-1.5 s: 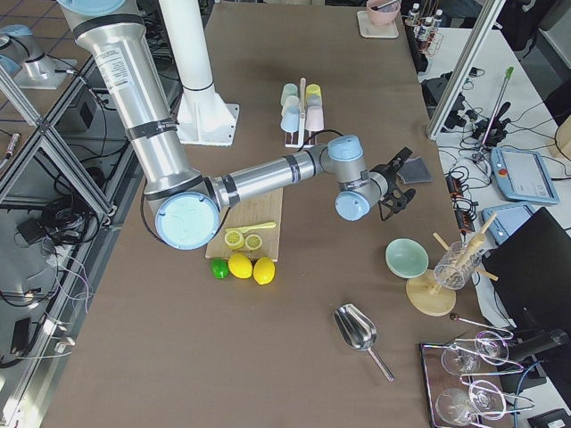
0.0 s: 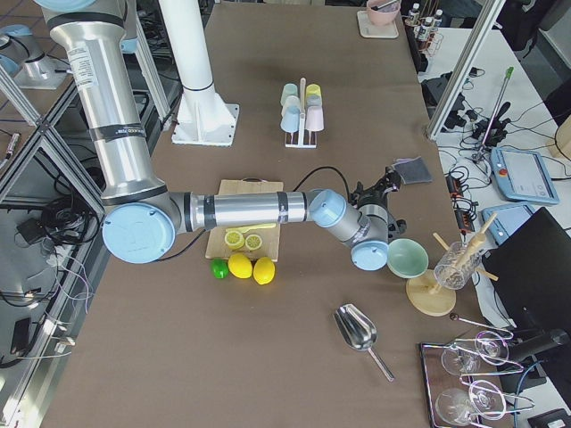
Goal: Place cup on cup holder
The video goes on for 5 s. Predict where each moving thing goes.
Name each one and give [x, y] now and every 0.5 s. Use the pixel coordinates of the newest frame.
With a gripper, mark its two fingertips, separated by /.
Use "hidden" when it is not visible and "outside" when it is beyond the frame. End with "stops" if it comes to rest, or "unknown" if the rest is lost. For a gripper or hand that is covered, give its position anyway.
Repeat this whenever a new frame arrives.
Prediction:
robot's right gripper: [385, 170]/[360, 185] [357, 198]/[343, 223] [349, 224]/[340, 253] [350, 265]/[345, 295] [347, 296]/[341, 327] [338, 307]/[326, 338] [332, 302]/[317, 333] [313, 287]/[297, 317] [303, 285]/[287, 314] stops

